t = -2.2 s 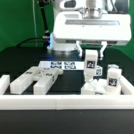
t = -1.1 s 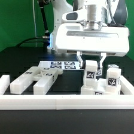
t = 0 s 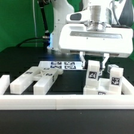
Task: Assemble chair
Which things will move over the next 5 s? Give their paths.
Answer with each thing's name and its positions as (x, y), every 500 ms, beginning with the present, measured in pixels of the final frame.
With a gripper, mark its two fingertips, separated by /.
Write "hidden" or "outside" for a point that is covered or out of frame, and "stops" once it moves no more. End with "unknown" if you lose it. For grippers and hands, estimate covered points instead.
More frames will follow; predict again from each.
white chair leg: (93, 76) (92, 76) (92, 76) (92, 77) (92, 77) (92, 77) (92, 77) (92, 77) (92, 77) (90, 76) (86, 76)
white chair seat with attached leg: (103, 87) (103, 87) (103, 87) (103, 87) (103, 87) (103, 87) (103, 87) (103, 87) (103, 87) (102, 87) (99, 87)
gripper: (88, 68)/(99, 69) (87, 69)/(98, 70) (81, 69)/(104, 71) (80, 64)/(105, 66) (81, 64)/(105, 66) (80, 66)/(105, 66) (79, 66)/(103, 66) (77, 69)/(102, 69) (78, 70)/(102, 70) (77, 70)/(100, 70) (82, 70)/(93, 70)

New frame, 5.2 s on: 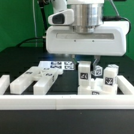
white chair leg: (85, 76) (89, 76) (90, 76) (91, 76) (92, 76) (92, 76) (92, 76) (92, 76) (92, 76) (91, 76) (91, 77)
white chair seat with attached leg: (98, 87) (103, 87) (105, 88) (106, 88) (106, 88) (106, 88) (106, 88) (106, 88) (106, 88) (104, 88) (105, 88)
gripper: (79, 70)/(90, 70) (84, 70)/(93, 71) (87, 70)/(92, 72) (90, 70)/(92, 72) (91, 69)/(92, 73) (86, 68)/(98, 73) (79, 68)/(99, 71) (76, 69)/(100, 71) (77, 70)/(101, 71) (83, 70)/(94, 71) (82, 71)/(90, 73)

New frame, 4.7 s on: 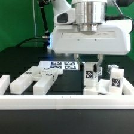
white chair leg: (90, 76) (91, 78) (93, 79) (94, 80) (95, 80) stops
white chair seat with attached leg: (104, 88) (106, 88) (106, 89) (107, 89) stops
gripper: (84, 70)/(94, 71) (83, 72)/(90, 73) (85, 73)/(88, 75) (90, 73)/(88, 76) (91, 72)/(89, 76) (87, 72)/(100, 76) (84, 73)/(106, 75) (83, 73)/(107, 75) (89, 73)/(100, 74) (90, 73)/(99, 74) (92, 73)/(98, 75)

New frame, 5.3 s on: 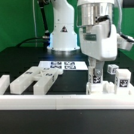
white chair leg: (96, 80) (97, 80) (99, 80) (99, 81) (99, 81) (98, 80) (97, 80) (97, 80) (100, 81) (101, 81) (101, 81)
white chair seat with attached leg: (108, 89) (110, 89) (112, 89) (112, 89) (111, 89) (111, 89) (110, 89) (110, 89) (112, 89) stops
gripper: (94, 73)/(97, 75) (99, 73)/(98, 75) (101, 72)/(98, 76) (95, 71)/(106, 77) (87, 72)/(107, 76) (85, 72)/(109, 75) (91, 73)/(102, 75) (93, 73)/(101, 75) (98, 73)/(102, 76) (102, 74)/(102, 76) (102, 74)/(102, 76)

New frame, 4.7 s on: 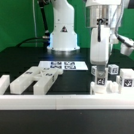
white chair leg: (101, 81) (101, 81) (101, 81) (101, 81) (101, 81) (100, 81) (98, 81) (99, 81) (101, 81) stops
gripper: (102, 74)/(101, 76) (102, 73)/(102, 78) (96, 71)/(110, 77) (90, 72)/(112, 76) (88, 73)/(113, 76) (91, 74)/(106, 75) (93, 74)/(104, 75) (95, 74)/(104, 76) (98, 74)/(102, 77) (101, 74)/(101, 77) (100, 72)/(102, 78)

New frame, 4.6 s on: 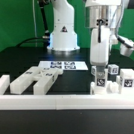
gripper: (101, 74)/(101, 77) (100, 72)/(104, 78) (93, 70)/(111, 75) (87, 71)/(112, 75) (88, 73)/(110, 75) (93, 73)/(104, 74) (93, 73)/(103, 75) (95, 72)/(100, 75) (97, 72)/(98, 75) (98, 72)/(97, 74) (95, 69)/(100, 76)

